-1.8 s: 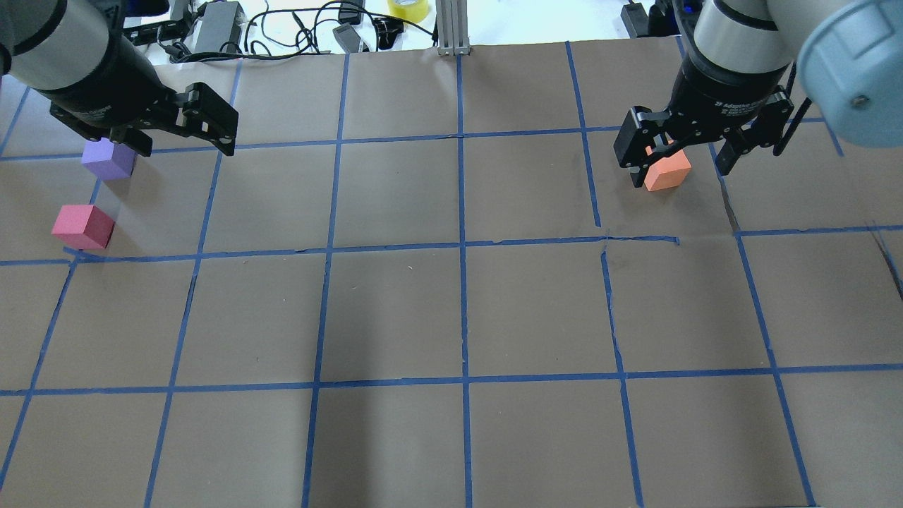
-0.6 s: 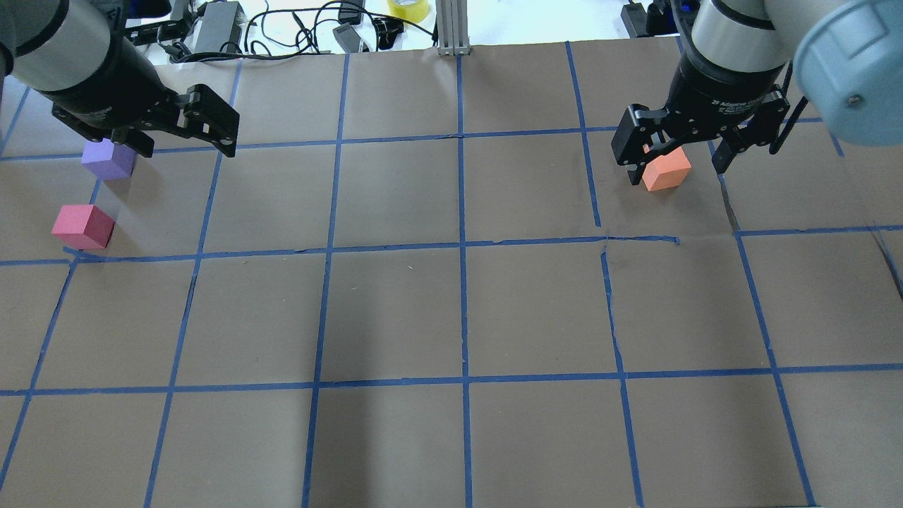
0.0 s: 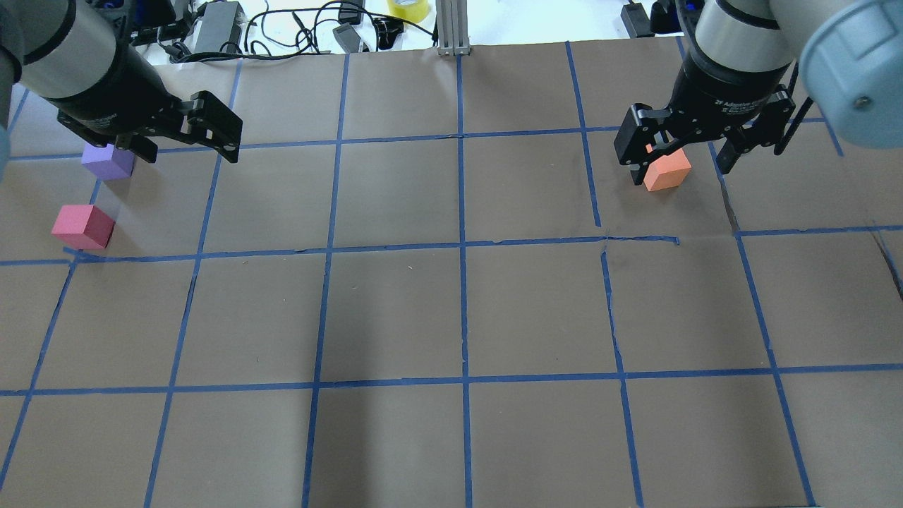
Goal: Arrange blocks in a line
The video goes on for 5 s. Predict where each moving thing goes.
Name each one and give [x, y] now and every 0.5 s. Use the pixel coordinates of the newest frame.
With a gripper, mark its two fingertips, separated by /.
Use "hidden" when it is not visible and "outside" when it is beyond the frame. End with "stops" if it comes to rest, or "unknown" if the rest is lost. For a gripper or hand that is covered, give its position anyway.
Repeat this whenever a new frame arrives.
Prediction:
robot's right gripper: [638, 176]/[717, 167] [638, 174]/[716, 165] [637, 172]/[715, 162] [631, 159]/[706, 150] [628, 139]/[699, 131] [669, 136]/[731, 130] [668, 139]/[724, 132] [659, 146]/[710, 139] [657, 152]/[706, 144] [652, 149]/[700, 142] [646, 157]/[691, 148]

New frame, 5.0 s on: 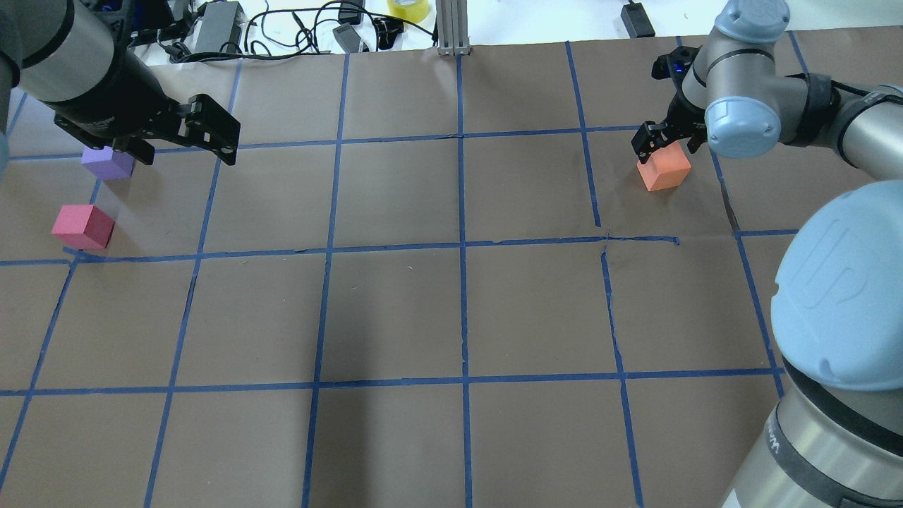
orange block: [663, 165] [663, 165] [649, 158] [627, 147] [553, 156] [489, 170] [443, 182] stops
robot's right gripper: [646, 156]/[691, 147] [644, 164]/[688, 154] [651, 158]/[679, 152] [605, 142]/[636, 139] [519, 152]/[550, 152] [447, 163]/[477, 163] [429, 181]/[457, 180] [420, 180]/[462, 179] [438, 161]/[491, 160] [525, 125]/[587, 121] [585, 103]/[653, 100]

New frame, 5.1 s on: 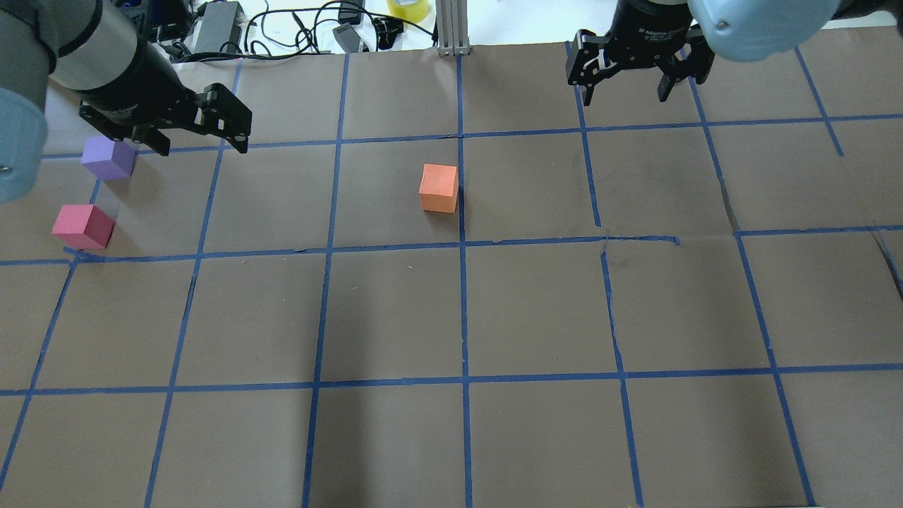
orange block: [439, 188] [439, 188] [439, 188] [439, 188] [439, 188] [439, 188] [439, 188] [417, 174] [344, 158] [224, 162] [124, 172]
robot's left gripper: [171, 150]/[243, 147] [256, 132]/[316, 133] [342, 137]/[395, 141] [391, 154]/[440, 159] [408, 172]/[454, 178] [417, 183]/[463, 189] [423, 192]/[460, 197] [417, 181]/[444, 184] [332, 162]/[360, 161] [211, 164]/[241, 161] [108, 179]/[139, 177]
robot's right gripper: [589, 100]/[658, 97] [606, 118]/[680, 114] [610, 127]/[685, 123] [619, 127]/[694, 120] stops

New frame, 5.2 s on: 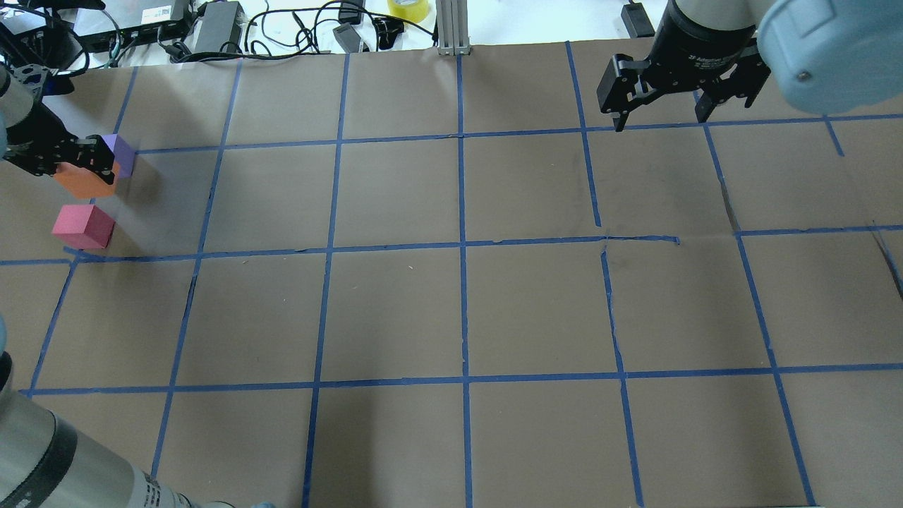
orange block: [85, 176] [64, 166] [68, 170] [74, 175] [82, 178] [90, 183] [98, 187] stops
robot's left gripper: [79, 181]/[109, 178] [58, 170]/[87, 168] [62, 175]/[90, 172] [68, 181]/[95, 178] [74, 185]/[101, 183] [82, 188]/[108, 187] [91, 194]/[116, 193] [93, 195]/[118, 195] [93, 193]/[118, 193] [92, 191]/[117, 193] [78, 189]/[119, 192]

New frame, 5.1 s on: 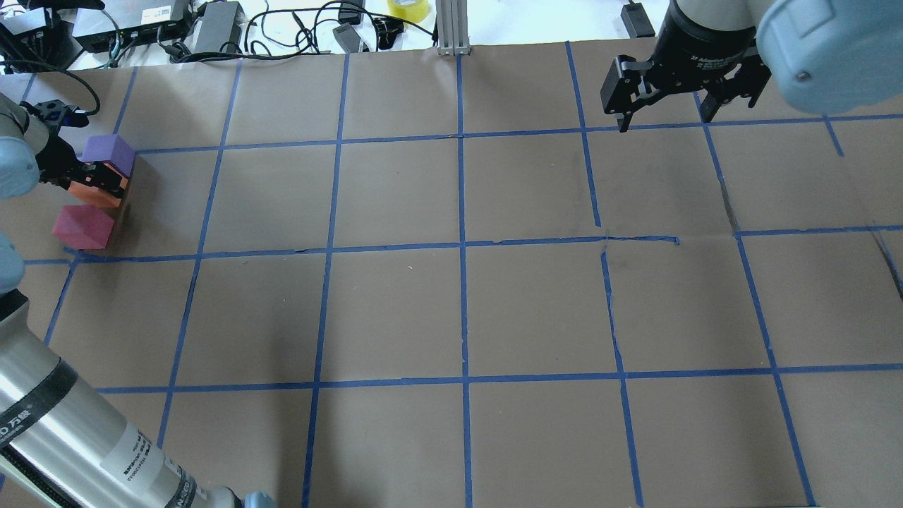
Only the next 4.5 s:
robot's left gripper: [75, 188]/[117, 192] [17, 159]/[67, 163] outside outside/[33, 171] [76, 166]/[150, 145] [183, 162]/[256, 139] [212, 176]/[288, 158] [230, 175]/[305, 170] [243, 164]/[314, 166] [239, 163]/[310, 163]
robot's right gripper: [626, 124]/[702, 116] [626, 124]/[702, 116] [625, 124]/[702, 116] [625, 124]/[701, 116] [625, 124]/[701, 116] [624, 123]/[701, 115] [621, 127]/[696, 120] [615, 137]/[689, 129] [616, 139]/[690, 131] [619, 144]/[694, 136]

